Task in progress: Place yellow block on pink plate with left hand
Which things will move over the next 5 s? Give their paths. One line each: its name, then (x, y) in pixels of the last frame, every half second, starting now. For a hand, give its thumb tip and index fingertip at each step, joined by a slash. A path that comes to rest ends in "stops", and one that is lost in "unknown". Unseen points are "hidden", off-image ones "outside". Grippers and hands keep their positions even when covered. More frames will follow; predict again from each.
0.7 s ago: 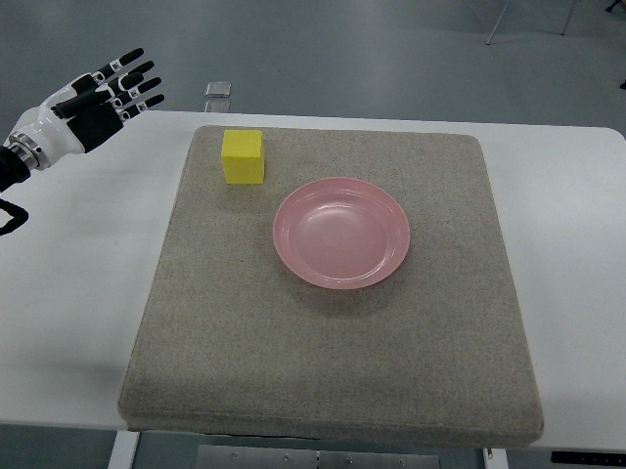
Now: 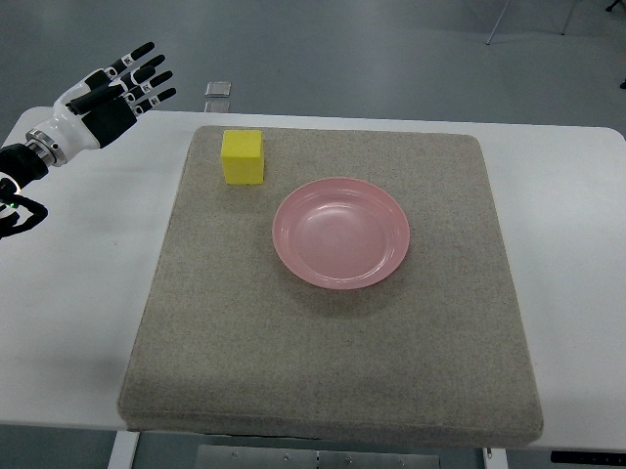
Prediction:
yellow block: (243, 156) (243, 156) (243, 156) (243, 156) (243, 156) (241, 158) (237, 154) (254, 153) (301, 182) (331, 211) (339, 218)
white and black robot hand: (154, 70)/(153, 45) (180, 99)/(184, 59) (206, 129)/(215, 74) (226, 154)/(241, 92) (235, 173)/(259, 116) (241, 185)/(267, 138) (239, 176)/(260, 144) (253, 174)/(278, 143) (295, 206)/(328, 174) (324, 235)/(359, 206) (321, 216)/(351, 180)

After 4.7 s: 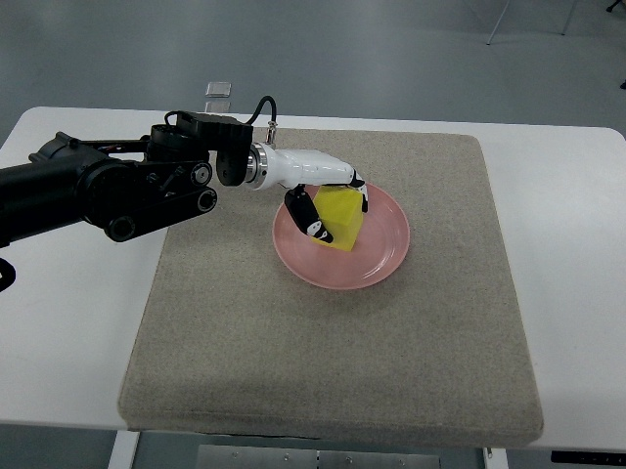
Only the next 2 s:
white and black robot hand: (332, 240)/(365, 211) (313, 197)/(340, 154) (295, 153)/(315, 97) (264, 117)/(273, 61) (234, 104)/(232, 60)

